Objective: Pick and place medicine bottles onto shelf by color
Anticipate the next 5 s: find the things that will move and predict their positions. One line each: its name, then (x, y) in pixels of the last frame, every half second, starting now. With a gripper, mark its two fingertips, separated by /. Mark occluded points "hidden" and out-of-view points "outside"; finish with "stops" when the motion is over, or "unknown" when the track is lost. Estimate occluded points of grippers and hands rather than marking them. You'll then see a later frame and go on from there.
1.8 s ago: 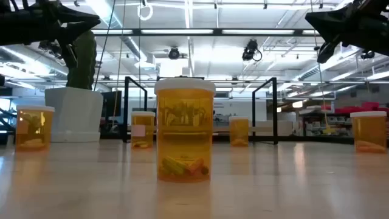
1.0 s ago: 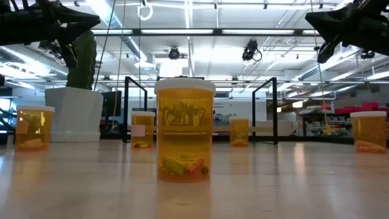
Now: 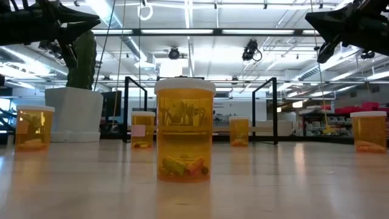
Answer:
amber pill bottle with pink label: (143, 130) (143, 130) (143, 130) (143, 130) (143, 130) (143, 130) (143, 130) (143, 130) (143, 130) (144, 130) (167, 96)
robot's left gripper: (101, 22)/(100, 18) (101, 22)/(100, 18) outside outside outside (175, 21)/(178, 14) (139, 92)/(156, 79) (133, 120)/(156, 112) (137, 124)/(158, 118) (139, 123)/(152, 118) (164, 88)/(173, 82)
robot's right gripper: (304, 18)/(304, 19) (304, 18)/(304, 19) (304, 18)/(304, 19) (273, 15)/(273, 16) (228, 4)/(228, 5) (231, 19)/(231, 20) (236, 18)/(241, 29) (243, 13)/(248, 28) (246, 16)/(251, 31) (246, 17)/(251, 31) (249, 11)/(254, 27)

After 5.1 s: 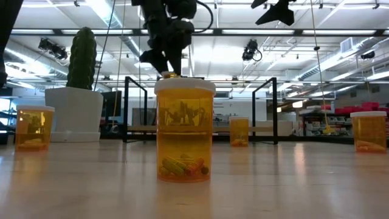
amber pill bottle with pink label: (173, 88) (163, 83) (166, 104) (163, 111) stops
robot's left gripper: (169, 80)/(179, 74) (160, 79)/(164, 76) (165, 97)/(166, 97) (163, 104)/(164, 103) (162, 108)/(163, 108) (163, 108)/(164, 107) (161, 108)/(163, 107) (166, 98)/(169, 98) (176, 61)/(182, 55) (167, 26)/(171, 12) (126, 30)/(127, 15)
robot's right gripper: (251, 7)/(256, 23) (257, 4)/(263, 18) (257, 9)/(264, 21) (257, 9)/(264, 21) (257, 9)/(264, 21) (257, 9)/(264, 21) (257, 9)/(264, 21) (257, 9)/(264, 21) (260, 37)/(263, 46) (246, 68)/(247, 76) (234, 102)/(242, 106)

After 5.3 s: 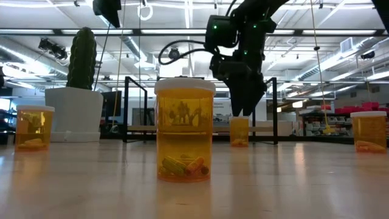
amber pill bottle with white cap: (239, 131) (236, 131) (232, 131) (232, 131) (232, 131) (232, 131) (232, 131) (232, 131) (228, 128) (208, 104) (175, 84)
robot's left gripper: (118, 28)/(120, 11) (120, 25)/(121, 8) (123, 26)/(125, 10) (123, 26)/(125, 10) (121, 27)/(130, 12) (120, 26)/(130, 11) (119, 24)/(129, 8) (119, 24)/(129, 8) (118, 24)/(128, 9) (109, 21)/(118, 5) outside
robot's right gripper: (235, 117)/(245, 119) (235, 117)/(243, 119) (221, 98)/(223, 99) (227, 102)/(234, 108) (233, 112)/(235, 115) (234, 122)/(236, 123) (225, 120)/(229, 121) (232, 128)/(237, 128) (230, 127)/(235, 128) (201, 91)/(207, 95) (176, 77)/(184, 82)

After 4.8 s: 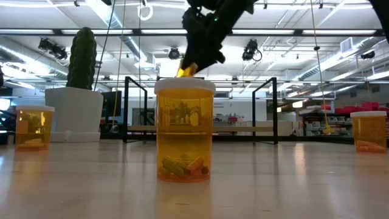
amber pill bottle with white cap: (184, 76) (161, 96) (158, 108) (156, 110) (155, 111) (156, 112) (157, 113) (155, 113) (152, 113) (149, 113) (149, 113)
robot's left gripper: (111, 4)/outside outside outside outside outside outside outside stops
robot's right gripper: (183, 70)/(190, 75) (158, 82)/(167, 86) (155, 100)/(164, 103) (153, 103)/(162, 106) (151, 103)/(160, 106) (150, 103)/(161, 106) (149, 103)/(161, 107) (165, 93)/(176, 96) (167, 113)/(177, 114) (159, 107)/(170, 109) (172, 108)/(183, 110)

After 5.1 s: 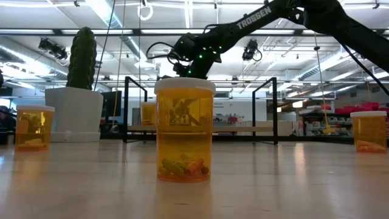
amber pill bottle with orange label: (34, 128) (34, 128) (34, 128) (34, 128) (34, 128) (34, 128) (34, 128) (34, 128) (35, 128) (60, 115) (117, 96)
robot's left gripper: outside outside outside outside outside (67, 35)/(53, 12) (47, 100)/(20, 81) (41, 120)/(12, 119) (47, 126)/(26, 125) (72, 107)/(64, 103) (128, 71)/(127, 65)
robot's right gripper: (172, 105)/(183, 107) (169, 105)/(180, 108) (167, 107)/(178, 111) (164, 104)/(175, 108) (171, 79)/(182, 85) (211, 7)/(219, 18) (245, 3)/(251, 10) (251, 10)/(257, 15) (251, 10)/(257, 15) (251, 10)/(257, 15) (258, 4)/(263, 10)

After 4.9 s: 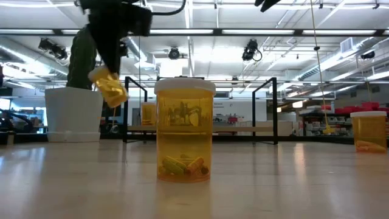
amber pill bottle with orange label: (108, 86) (154, 134) (170, 135) (170, 135) (174, 134) hidden (224, 0) stops
robot's left gripper: (117, 78)/(115, 72) (154, 65)/(154, 61) (172, 102)/(180, 98) (161, 131)/(170, 130) (168, 136)/(174, 136) (181, 119)/(188, 116) (224, 21)/(229, 9) (225, 1)/outside (226, 1)/outside outside outside
robot's right gripper: (256, 7)/(261, 12) outside outside/(278, 0) outside/(275, 4) outside/(275, 4) outside/(275, 4) outside outside outside outside outside

